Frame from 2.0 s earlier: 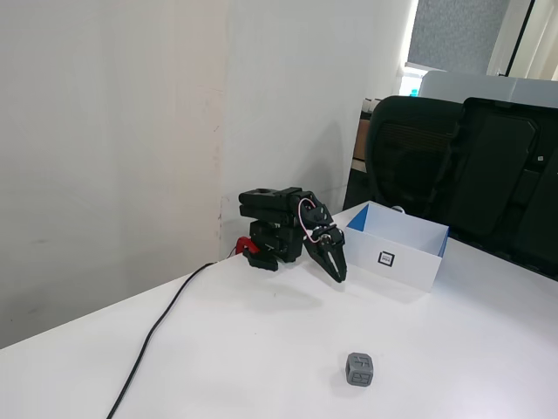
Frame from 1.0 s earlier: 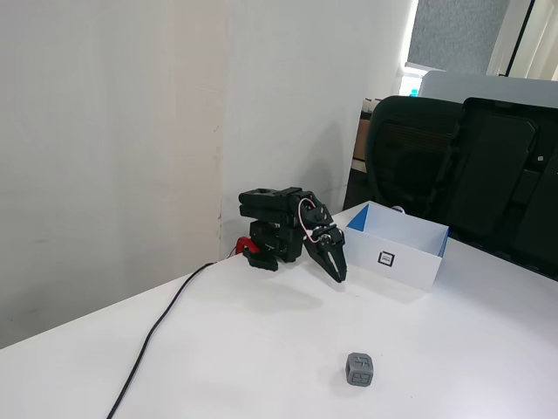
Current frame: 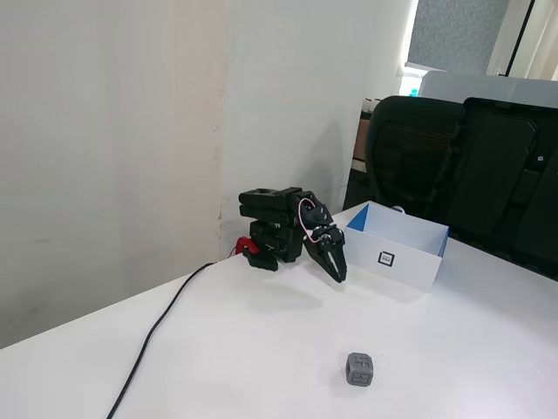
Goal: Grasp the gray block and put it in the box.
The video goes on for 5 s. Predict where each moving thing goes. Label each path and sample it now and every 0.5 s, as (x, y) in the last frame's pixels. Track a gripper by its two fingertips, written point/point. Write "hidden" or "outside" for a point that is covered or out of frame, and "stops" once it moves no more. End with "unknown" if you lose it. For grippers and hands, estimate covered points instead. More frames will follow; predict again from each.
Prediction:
black gripper: (340, 282)/(344, 279) (340, 282)/(346, 279) (339, 283)/(344, 280) (334, 286)/(338, 283) (325, 286)/(326, 284) (317, 278)/(319, 277) (316, 286)/(319, 284) (307, 308)/(316, 302) (318, 328)/(332, 317) (334, 347)/(348, 332) (348, 365)/(359, 347)

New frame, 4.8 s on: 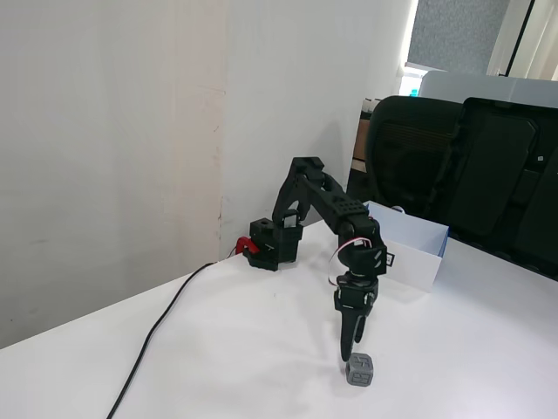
gray block: (359, 369) (359, 369) (360, 369) (363, 366) (360, 352) (365, 323) (380, 278) (392, 235) (390, 205) (396, 189) (402, 172)
black gripper: (345, 361)/(357, 343) (351, 371)/(362, 352) (353, 377)/(363, 359) (359, 374)/(365, 359) (357, 360)/(362, 347) (363, 330)/(366, 318) (381, 282)/(378, 274) (396, 237)/(387, 233) (398, 206)/(386, 206) (405, 186)/(392, 192) (411, 167)/(399, 179)

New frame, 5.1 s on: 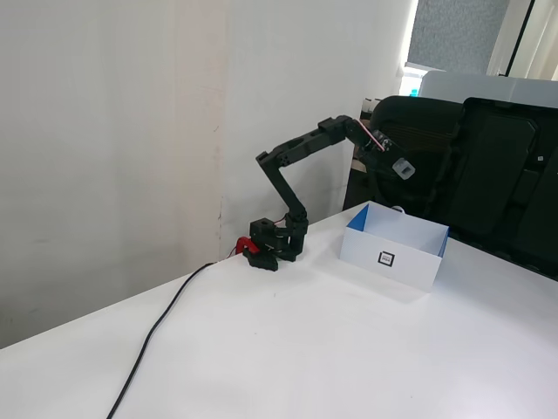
gray block: (404, 168) (419, 220) (428, 251) stops
black gripper: (412, 163)/(400, 176) (423, 172)/(408, 192) (426, 183)/(412, 201) (418, 196)/(412, 202) (394, 214)/(391, 218) (361, 236)/(359, 239) (347, 253)/(345, 255) (350, 265)/(347, 268) (352, 275)/(348, 278) stops

